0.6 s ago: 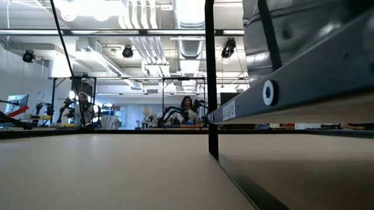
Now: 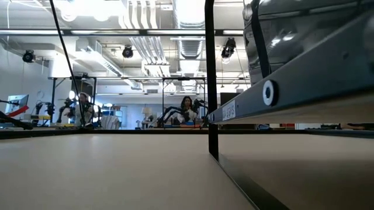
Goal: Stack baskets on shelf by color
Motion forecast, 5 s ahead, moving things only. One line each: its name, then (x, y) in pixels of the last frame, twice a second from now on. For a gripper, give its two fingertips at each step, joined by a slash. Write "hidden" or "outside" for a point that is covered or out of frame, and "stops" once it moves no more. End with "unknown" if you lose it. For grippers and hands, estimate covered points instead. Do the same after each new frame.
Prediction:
glossy gray basket: (311, 34) (307, 36) (304, 38) stops
robot's left gripper: outside outside outside outside outside (149, 41)/(149, 41) (114, 32)/(114, 31) (96, 46)/(96, 46) (97, 64)/(97, 64) (97, 67)/(97, 67) (97, 75)/(97, 74)
robot's right gripper: outside outside outside outside outside outside (311, 4)/(311, 4) (320, 29)/(320, 29) (308, 50)/(308, 50) (293, 61)/(293, 61) (289, 75)/(289, 75)

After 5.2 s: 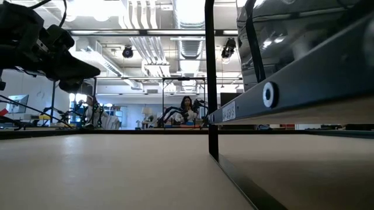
robot's left gripper: (97, 78)/(97, 78) (96, 63)/(95, 62) (95, 43)/(95, 43) (97, 51)/(97, 50) (98, 56)/(98, 56) (99, 62)/(99, 62) (99, 62)/(99, 62) (97, 36)/(97, 36) (100, 44)/(100, 44) (101, 49)/(101, 48) (101, 49)/(101, 49)
robot's right gripper: (288, 76)/(288, 76) (289, 74)/(289, 74) (290, 67)/(290, 67) (290, 68)/(290, 68) (290, 68)/(290, 68) (290, 69)/(290, 69) (290, 69)/(290, 69) (294, 65)/(294, 65) (300, 62)/(300, 62) stops

